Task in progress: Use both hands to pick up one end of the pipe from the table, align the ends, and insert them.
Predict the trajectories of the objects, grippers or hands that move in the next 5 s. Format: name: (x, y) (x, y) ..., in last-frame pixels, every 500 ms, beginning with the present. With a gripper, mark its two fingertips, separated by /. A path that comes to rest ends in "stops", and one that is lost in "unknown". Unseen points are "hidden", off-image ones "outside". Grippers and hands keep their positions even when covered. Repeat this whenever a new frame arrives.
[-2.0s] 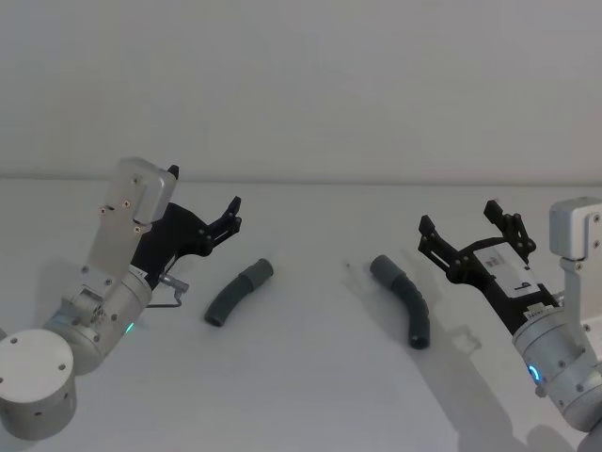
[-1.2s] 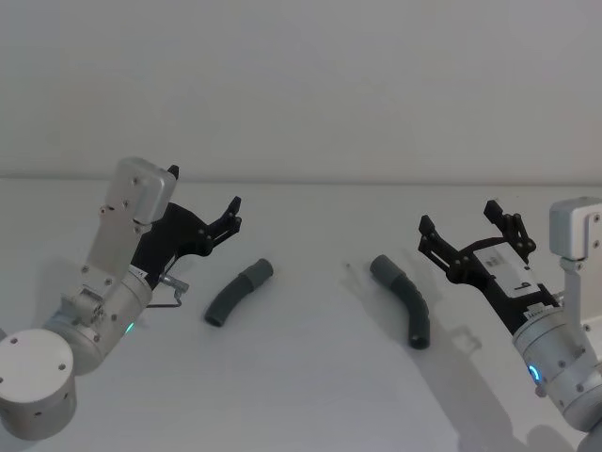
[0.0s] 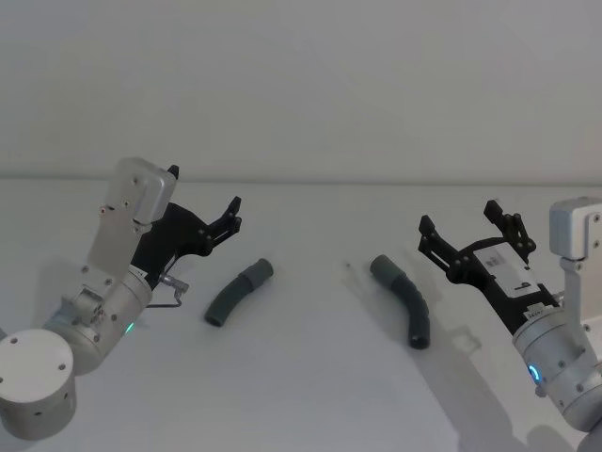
robot's left gripper: (176, 166)/(236, 198) (181, 169)/(239, 203) (200, 192)/(250, 233) (209, 217)/(254, 257) (219, 233)/(262, 271) (226, 243)/(268, 281) (231, 251)/(272, 287) (234, 256)/(275, 290) (238, 260)/(279, 293) (246, 266)/(276, 290) (253, 272)/(268, 284)

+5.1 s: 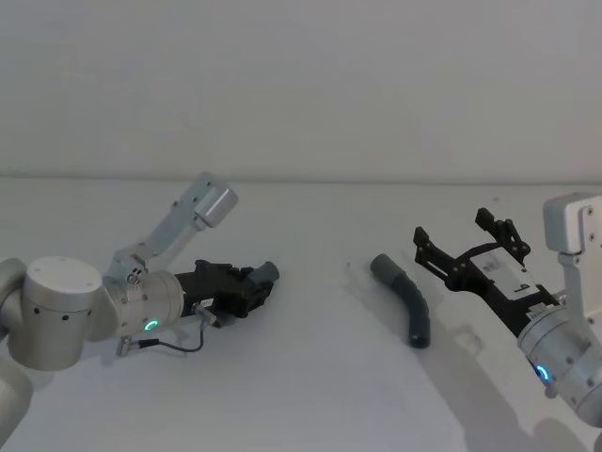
robot's right gripper: (419, 231)/(479, 212) (408, 257)/(462, 235) (401, 278)/(452, 256) (397, 286)/(447, 263) (389, 292)/(438, 271) (384, 293)/(433, 274) (380, 294)/(429, 275) (376, 298)/(425, 279) (381, 296)/(415, 283) (392, 293)/(405, 288) (392, 293)/(405, 288)

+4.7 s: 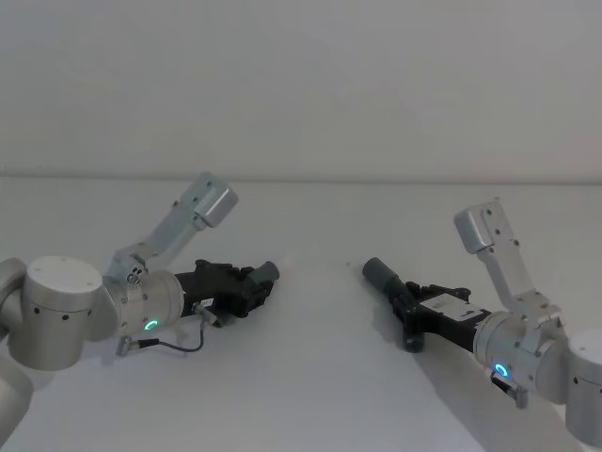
gray hose with white connector: (248, 287) (248, 287) (251, 274) (256, 259) (255, 252) (257, 250) (262, 253) (267, 256) (266, 260) stops
gray hose with wide socket: (398, 300) (398, 300) (399, 275) (401, 239) (395, 241) (390, 254) (387, 285) (388, 299) (390, 303) (392, 303) (395, 298)
robot's left gripper: (253, 272)/(268, 284) (253, 272)/(268, 284) (256, 260)/(271, 273) (266, 242)/(279, 258) (268, 239)/(280, 256) (267, 232)/(276, 250) (276, 238)/(282, 258) (282, 243)/(288, 264) (283, 246)/(288, 268) stops
robot's right gripper: (392, 293)/(405, 288) (392, 293)/(405, 288) (393, 272)/(407, 267) (395, 238)/(409, 231) (390, 229)/(403, 219) (384, 250)/(394, 235) (382, 282)/(388, 265) (383, 300)/(388, 282) (384, 307)/(389, 289) (385, 306)/(390, 288) (388, 301)/(393, 284)

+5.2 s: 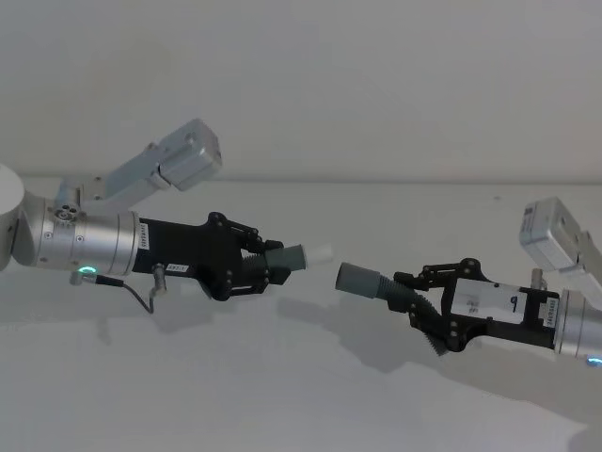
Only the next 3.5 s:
gray hose with white connector: (265, 262) (265, 262) (268, 264) (269, 266) (272, 267) (276, 270) (277, 275) (277, 280)
robot's left gripper: (282, 250)/(287, 271) (282, 250)/(287, 272) (285, 251)/(289, 273) (286, 253)/(291, 275) (289, 256)/(293, 278) (293, 258)/(297, 280) (296, 265)/(299, 288) (295, 268)/(298, 291)

